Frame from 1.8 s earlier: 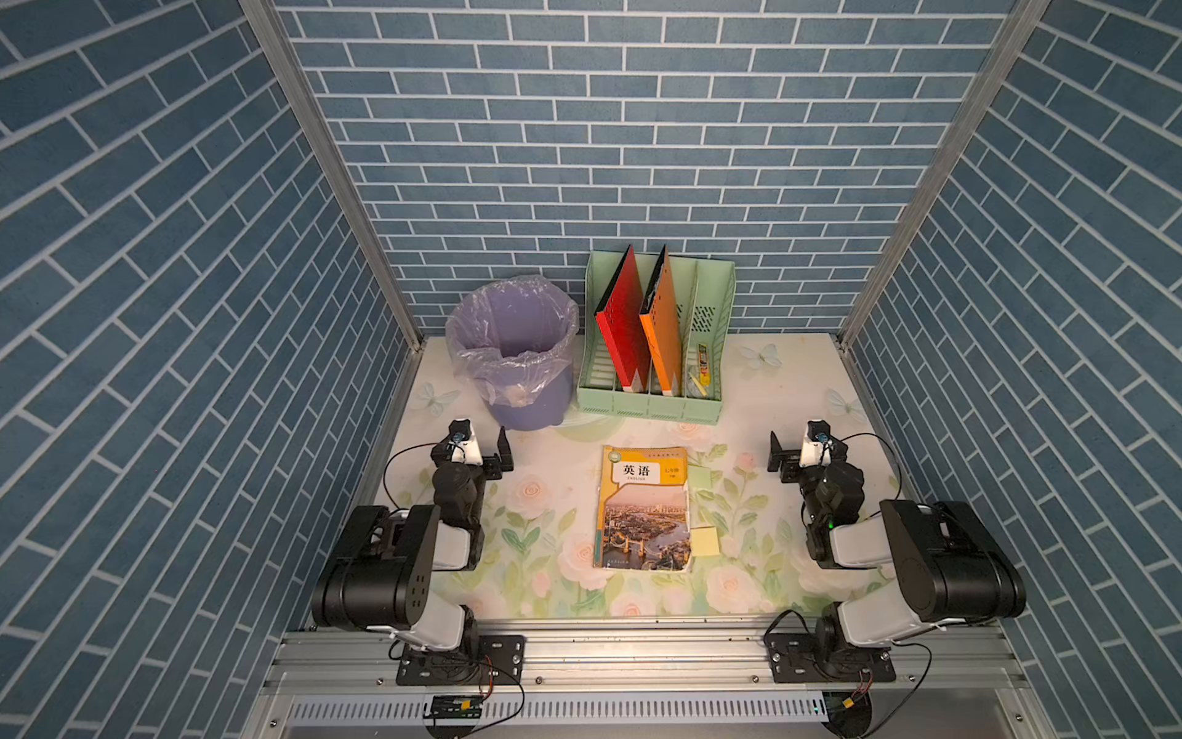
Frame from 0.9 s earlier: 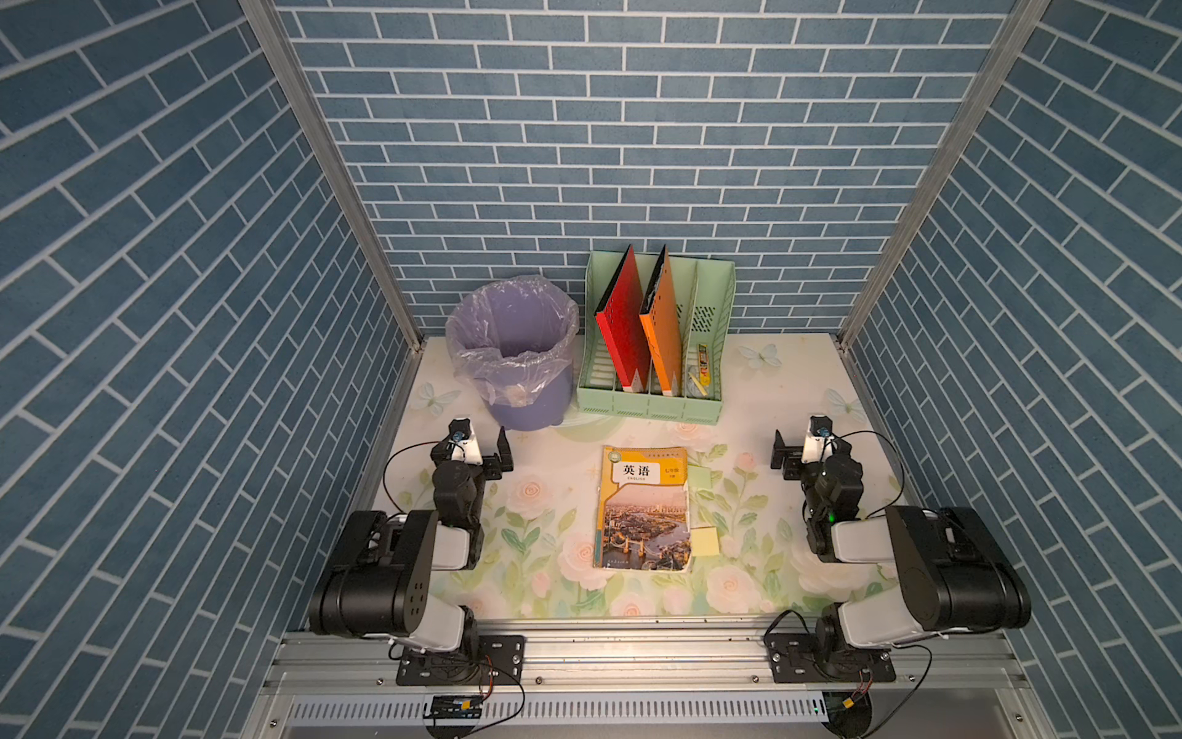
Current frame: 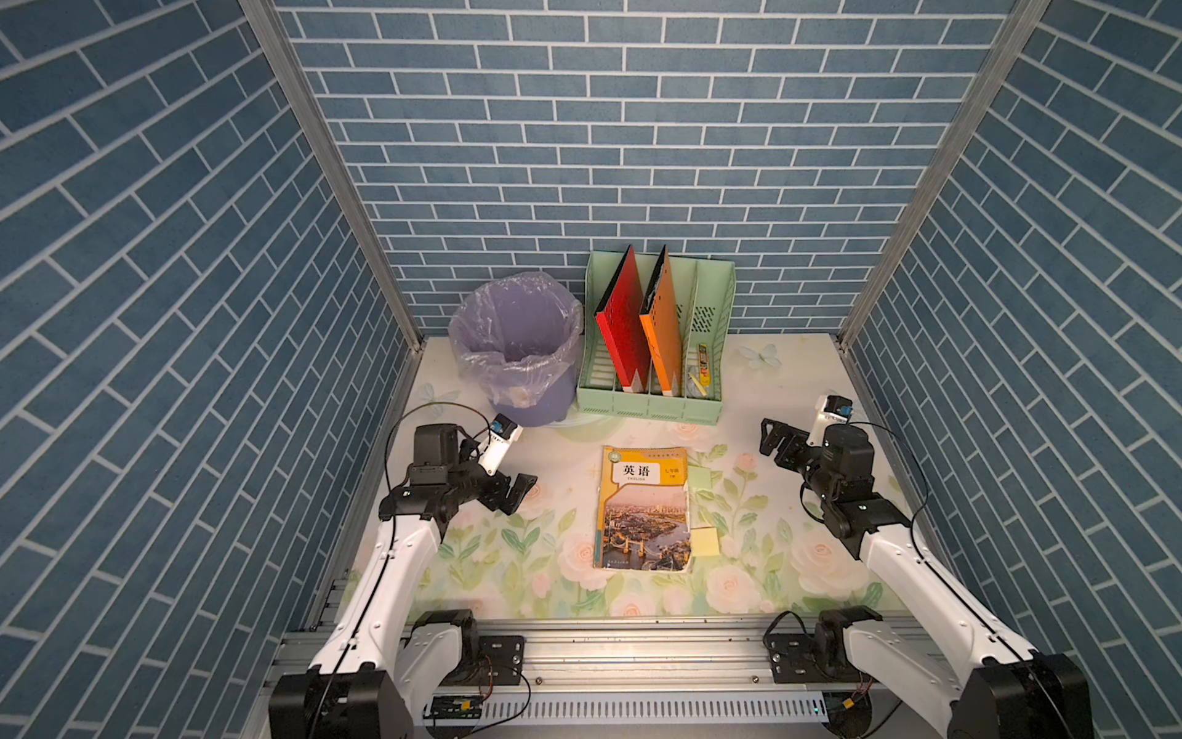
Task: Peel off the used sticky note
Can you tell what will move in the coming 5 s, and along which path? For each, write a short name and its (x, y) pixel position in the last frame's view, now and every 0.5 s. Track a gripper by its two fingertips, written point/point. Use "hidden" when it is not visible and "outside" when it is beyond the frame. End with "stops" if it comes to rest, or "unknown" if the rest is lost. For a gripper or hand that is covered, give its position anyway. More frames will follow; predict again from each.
English textbook: (643, 508) (643, 508) (643, 508) (643, 508) (643, 507) (643, 503) (646, 500) (673, 508) (659, 513) stops
light green sticky note: (698, 477) (698, 477) hidden hidden hidden hidden (702, 477) hidden hidden (728, 473) (728, 473)
yellow sticky note: (702, 541) (702, 541) (702, 541) (702, 541) (702, 541) (702, 541) (706, 540) (737, 537) stops
robot's left gripper: (498, 453)/(535, 479) (542, 444)/(571, 479) (593, 473)/(607, 505) (592, 476)/(604, 502) (599, 481)/(607, 502) (601, 484)/(608, 501) (565, 425)/(576, 440) (527, 432)/(540, 444) (517, 433)/(531, 447) (552, 437)/(565, 451) (596, 486)/(603, 498)
robot's right gripper: (765, 421)/(805, 436) (706, 444)/(739, 452) (670, 462)/(697, 469) (662, 461)/(687, 469) (657, 466)/(681, 474) (645, 471)/(665, 476) (645, 458)/(646, 458) (649, 464)/(650, 464) (571, 509)/(598, 498) (621, 428)/(651, 431) (705, 457)/(733, 469)

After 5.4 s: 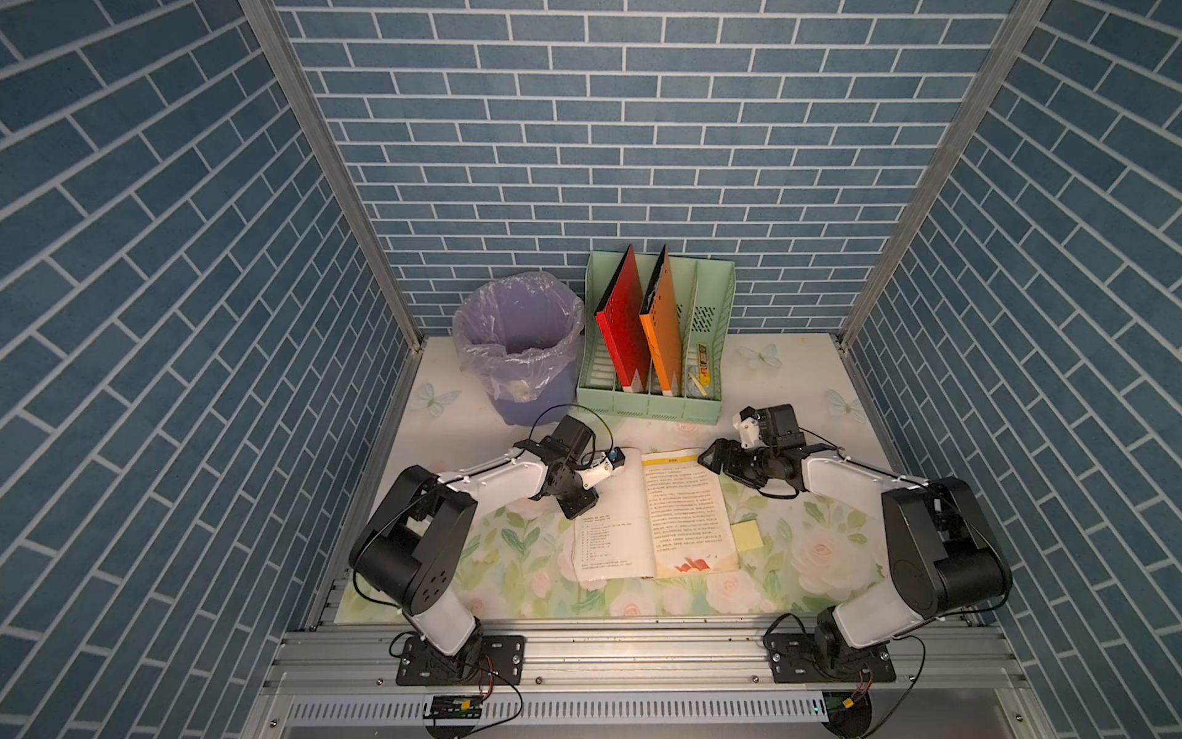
robot's left gripper: (586, 494)/(592, 506) (587, 494)/(591, 501) (587, 496)/(590, 501) (585, 498)/(588, 503) (585, 498)/(587, 503) (584, 498)/(587, 502) (584, 497)/(586, 501) (579, 467)/(582, 471) (544, 444)/(548, 448) (545, 448)/(549, 453) (580, 491)/(583, 495)
robot's right gripper: (699, 460)/(724, 471) (689, 470)/(713, 479) (676, 462)/(703, 466) (685, 462)/(714, 467) (680, 468)/(706, 472) (676, 464)/(697, 468) (675, 473)/(691, 476) (648, 469)/(653, 469) (579, 488)/(596, 490) (572, 471)/(601, 476) (683, 443)/(709, 456)

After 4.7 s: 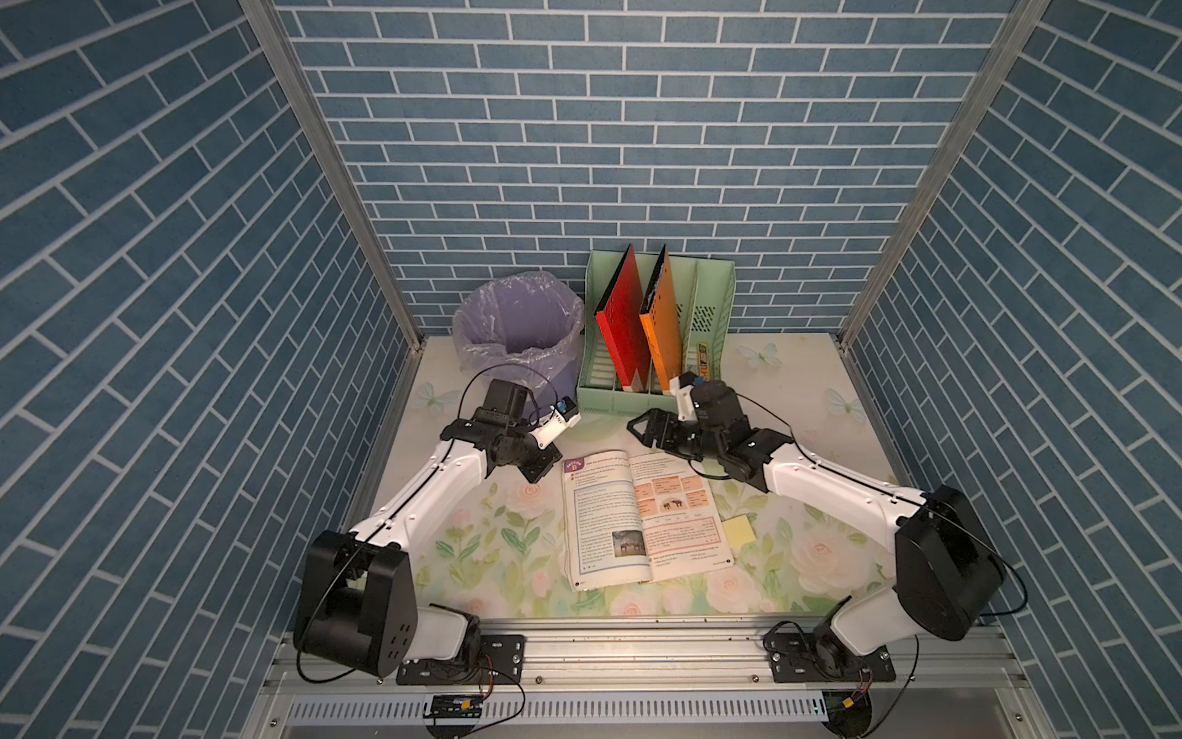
robot's left gripper: (556, 453)/(560, 458) (583, 503)/(585, 508) (581, 501)/(584, 505) (580, 501)/(583, 505) (580, 502)/(582, 506) (579, 501)/(582, 505) (579, 495)/(581, 499) (549, 439)/(553, 443) (540, 443)/(544, 447) (621, 475)/(623, 481) (643, 482)/(646, 487)
robot's right gripper: (628, 427)/(654, 436) (684, 451)/(710, 464) (679, 464)/(703, 476) (673, 465)/(701, 472) (672, 466)/(700, 472) (669, 467)/(694, 471) (655, 474)/(666, 475) (595, 481)/(605, 482) (565, 480)/(595, 485) (680, 455)/(709, 465) (688, 511)/(713, 515)

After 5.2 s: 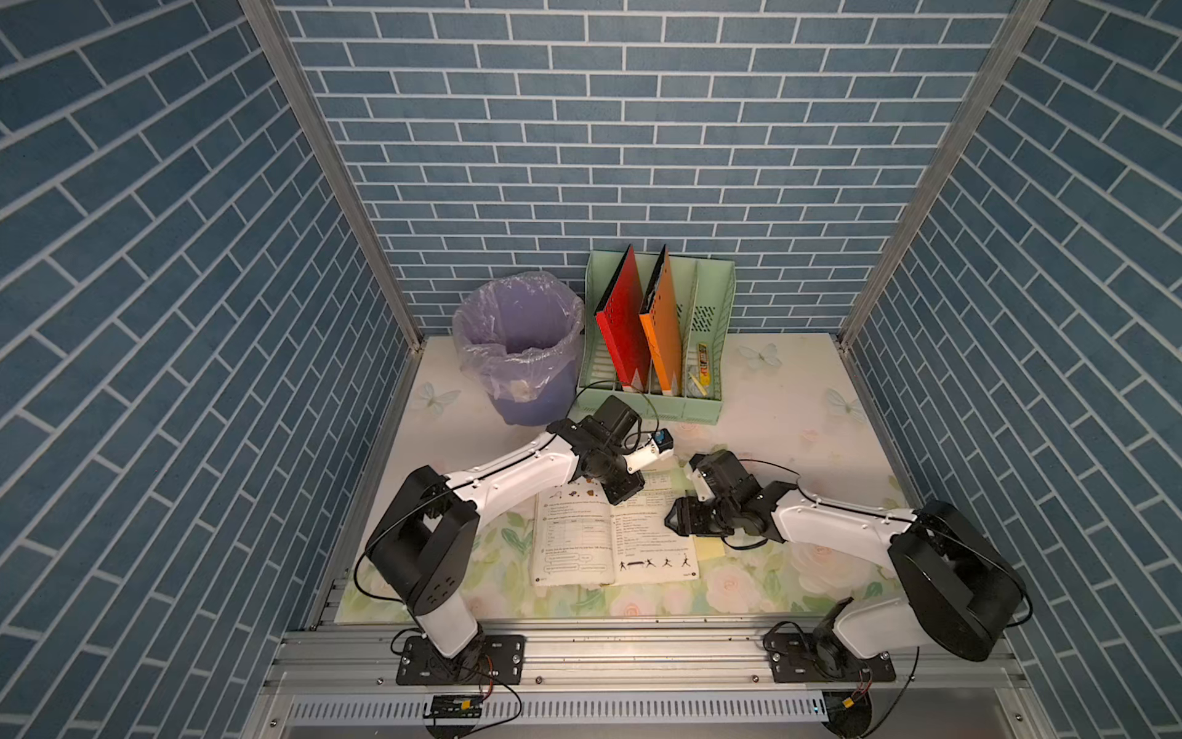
light green sticky note: (696, 484) (682, 495) (682, 495) (682, 495) (682, 495) (680, 494) (676, 495) (670, 499) (667, 469) (639, 392) (591, 349)
yellow sticky note: (707, 547) (685, 562) stops
robot's left gripper: (638, 484)/(640, 489) (638, 484)/(641, 488) (658, 471)/(659, 473) (667, 475)/(668, 477) (667, 476)/(668, 478) (669, 473)/(670, 475) (670, 474)/(670, 475) (669, 474)/(670, 475) (647, 432)/(653, 440) (529, 431)/(546, 449) (489, 464)/(509, 480)
robot's right gripper: (666, 523)/(689, 524) (684, 485)/(710, 495) (684, 486)/(701, 496) (684, 490)/(692, 494) (687, 491)/(689, 491) (687, 484)/(688, 484) (681, 488)/(682, 488) (673, 495)/(674, 495) (678, 468)/(679, 468) (653, 389)/(654, 389) (572, 277)/(573, 277)

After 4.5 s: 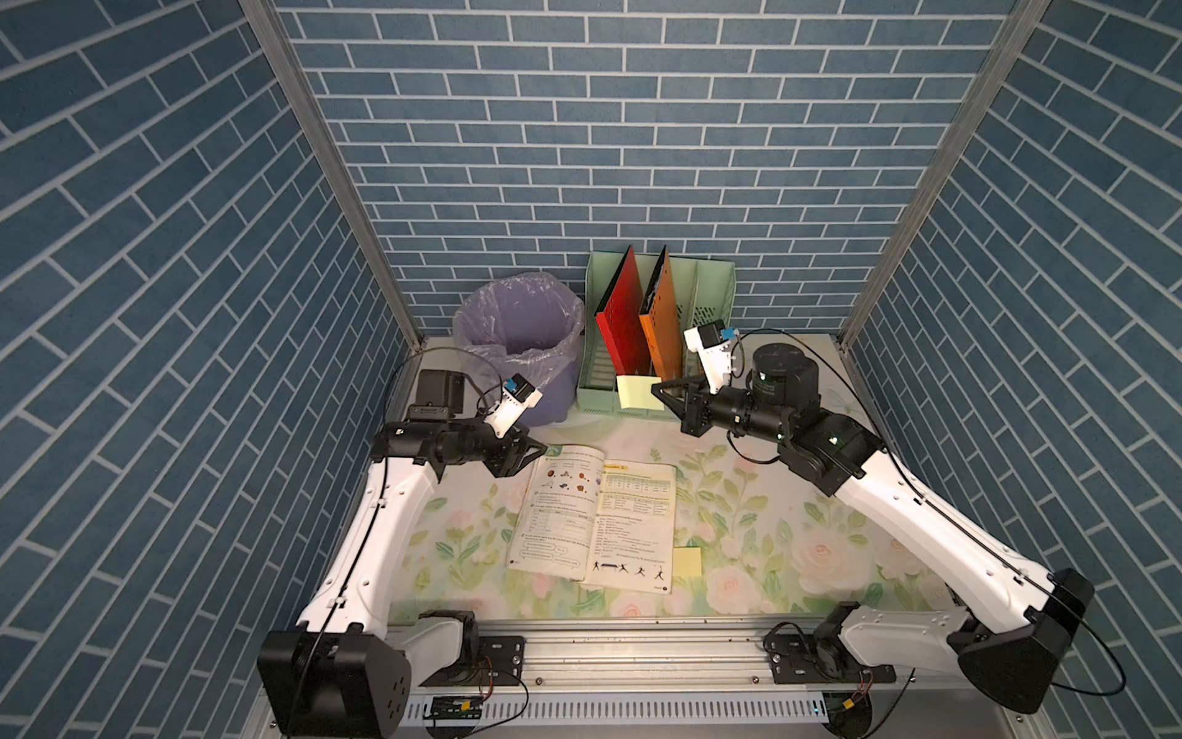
light green sticky note: (639, 392) (591, 349) (552, 314) hidden hidden hidden hidden hidden hidden hidden hidden
robot's left gripper: (529, 431)/(545, 449) (489, 464)/(509, 480) (489, 468)/(510, 485) (489, 470)/(510, 487) (504, 461)/(523, 480) (555, 474)/(569, 496) (536, 504)/(548, 525) (537, 513)/(547, 534) stops
robot's right gripper: (652, 389)/(654, 389) (572, 278)/(573, 277) (553, 308)/(554, 308) (518, 310)/(551, 300) (536, 326)/(575, 309) (651, 480)/(683, 477) (644, 564)/(677, 567) (647, 561)/(676, 567) (644, 561)/(671, 569) (635, 556)/(661, 562) (636, 561)/(657, 565)

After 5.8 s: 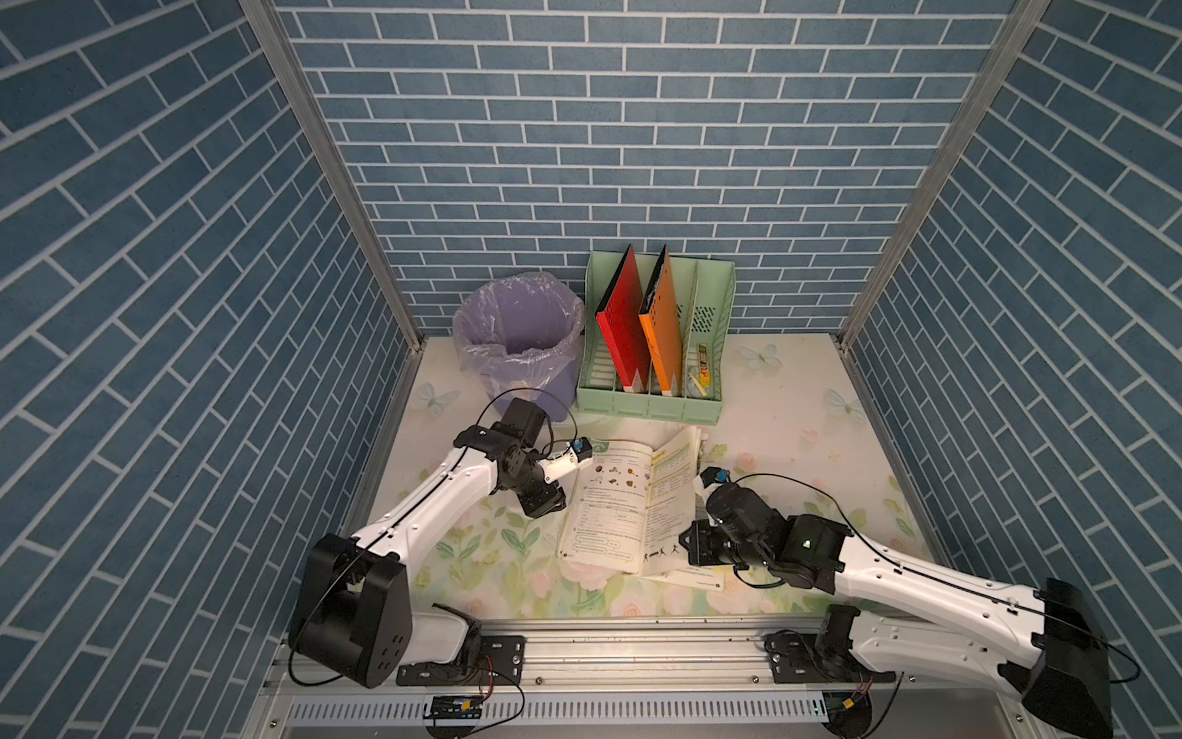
English textbook: (641, 510) (687, 518) (641, 506) (625, 505) (624, 506) (624, 506) (611, 511) stops
yellow sticky note: hidden (769, 579) hidden hidden (711, 499) (711, 499) (701, 525) stops
robot's left gripper: (552, 487)/(562, 507) (527, 481)/(539, 498) (516, 480)/(528, 497) (518, 473)/(530, 490) (565, 458)/(576, 476) (647, 489)/(654, 509) (618, 524)/(622, 545) (625, 502)/(630, 523) (666, 490)/(672, 508) stops
robot's right gripper: (680, 538)/(682, 538) (668, 523)/(670, 522) (595, 529)/(597, 528) (544, 553)/(572, 524) (629, 476)/(656, 468) (724, 499)/(753, 508) (711, 504)/(734, 511) (692, 526)/(713, 529) (698, 527)/(710, 529) stops

